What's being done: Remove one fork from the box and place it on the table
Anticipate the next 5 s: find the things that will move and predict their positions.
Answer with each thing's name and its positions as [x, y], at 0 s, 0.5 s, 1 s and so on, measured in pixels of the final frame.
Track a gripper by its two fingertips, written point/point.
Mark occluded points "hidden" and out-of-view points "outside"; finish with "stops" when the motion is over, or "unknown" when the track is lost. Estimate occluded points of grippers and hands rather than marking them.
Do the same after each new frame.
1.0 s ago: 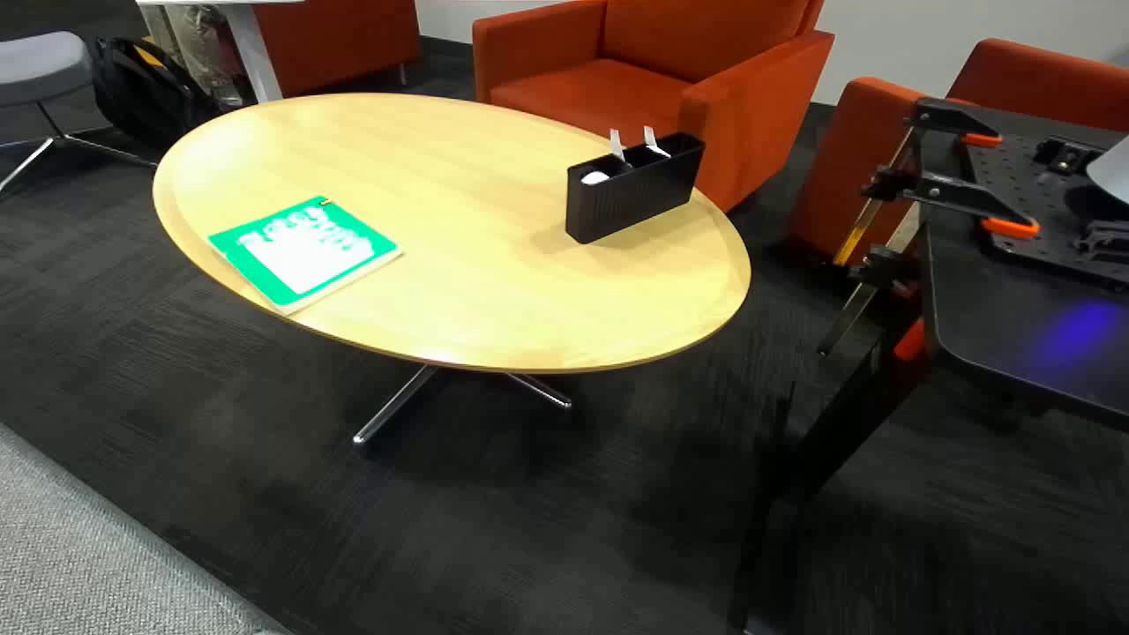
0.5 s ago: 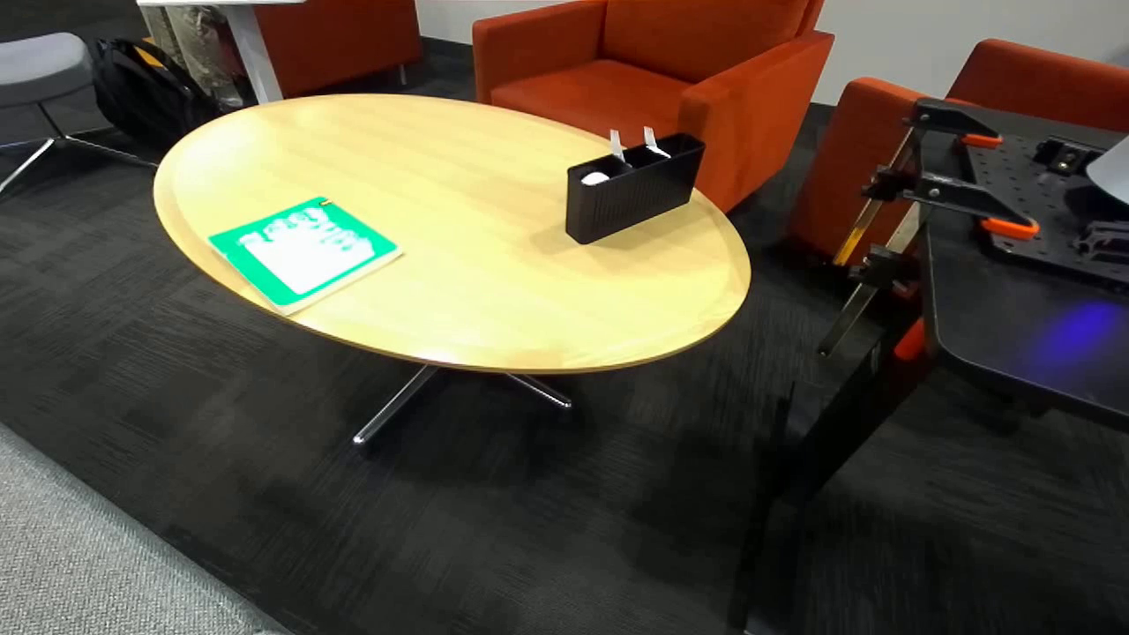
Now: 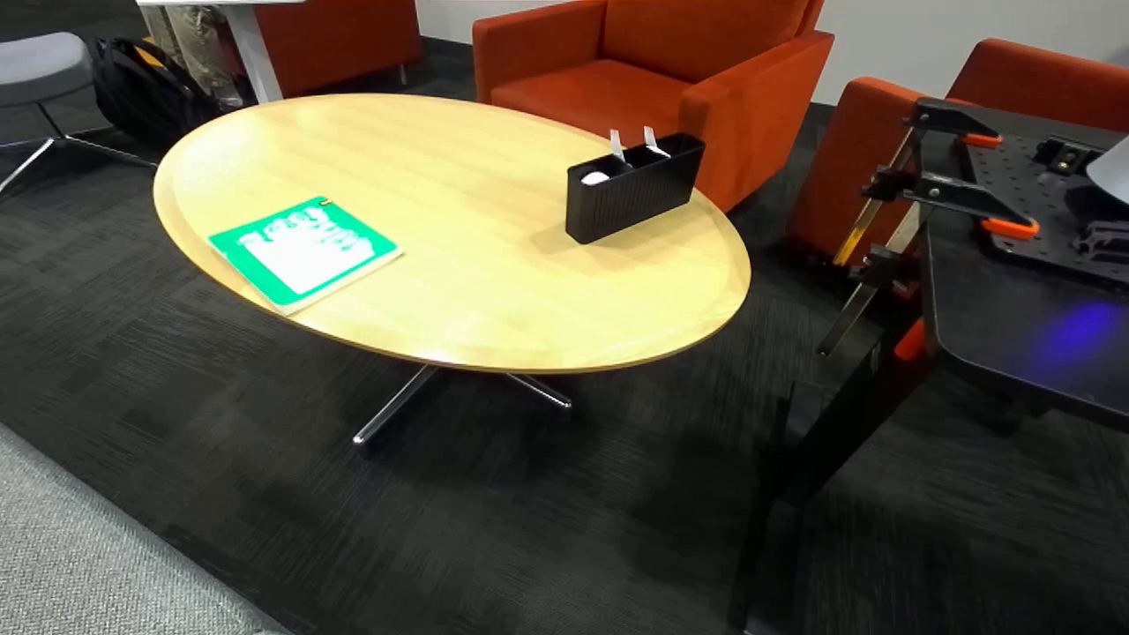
white plastic fork: [624, 171] [624, 171] [624, 171] [624, 171] [624, 171] [624, 171] [624, 171] [627, 171] [623, 134] [616, 87] [609, 41]
gripper: outside [680, 32]/[632, 50] [650, 100]/[600, 117] [637, 104]/[586, 117] [642, 111]/[592, 125] [645, 123]/[596, 138] [628, 135]/[605, 142] [619, 136]/[618, 137] [624, 111]/[622, 112] [641, 43]/[639, 43] outside

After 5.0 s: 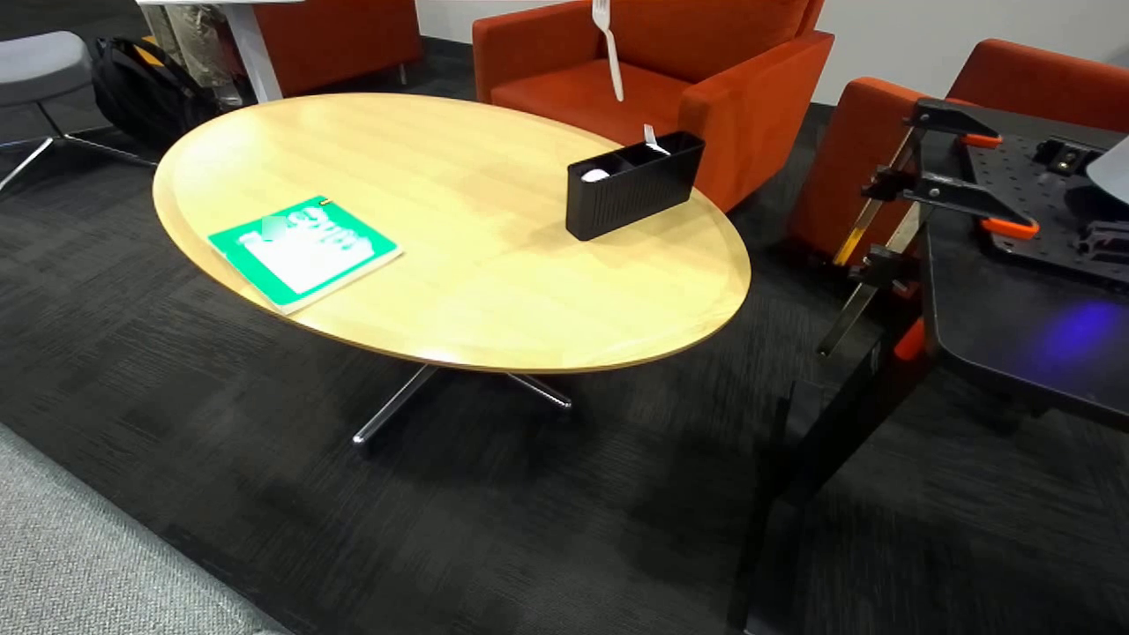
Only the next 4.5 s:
white plastic fork: [609, 41] [565, 72] [521, 103] hidden hidden hidden hidden [510, 258] stops
gripper: outside [541, 40]/[539, 41] [508, 81]/[507, 82] [480, 104]/[480, 106] [467, 172]/[467, 174] [490, 217]/[490, 219] [503, 257]/[503, 259] [493, 243]/[492, 273] [447, 168]/[440, 240] [456, 79]/[441, 150]

